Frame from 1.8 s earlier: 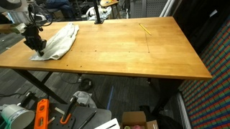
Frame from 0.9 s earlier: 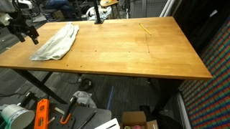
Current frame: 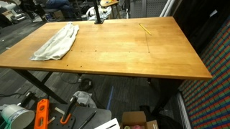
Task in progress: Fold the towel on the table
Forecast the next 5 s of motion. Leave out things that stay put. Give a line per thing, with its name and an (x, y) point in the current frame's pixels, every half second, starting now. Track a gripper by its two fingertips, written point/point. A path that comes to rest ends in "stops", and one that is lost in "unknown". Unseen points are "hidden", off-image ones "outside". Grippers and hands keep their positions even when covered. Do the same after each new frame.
gripper: (45, 21)/(34, 19) (52, 24)/(41, 24) (66, 25)/(54, 25) (73, 26)/(62, 26) (78, 27)/(67, 27) (83, 27)/(73, 28) (84, 26)/(73, 28) (84, 27)/(73, 28) (81, 30)/(70, 31) (79, 32)/(70, 32) (76, 32)/(74, 32)

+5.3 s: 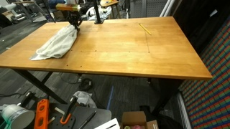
gripper: (78, 31)/(77, 31) (80, 31)/(78, 31) (78, 25)/(71, 23) (71, 21)/(60, 17) (67, 21)/(57, 19) (70, 26)/(61, 26) (68, 27)/(60, 27) (68, 28)/(62, 27) (68, 29)/(64, 29) (68, 28)/(66, 28) (64, 26)/(63, 27)

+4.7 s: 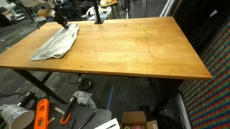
gripper: (67, 28)/(66, 28) (62, 26)/(61, 26) (62, 26)/(58, 27) (67, 22)/(59, 23) (74, 19)/(66, 21) (76, 24)/(67, 25) (75, 28)/(65, 27) (74, 28)/(65, 26) (73, 29)/(65, 27) (69, 29)/(60, 26) (71, 27)/(63, 24)

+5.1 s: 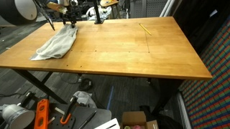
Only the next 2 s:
gripper: (73, 28)/(65, 24) (78, 30)/(71, 26) (81, 26)/(74, 22) (84, 14)/(77, 11) (96, 8)/(88, 5)

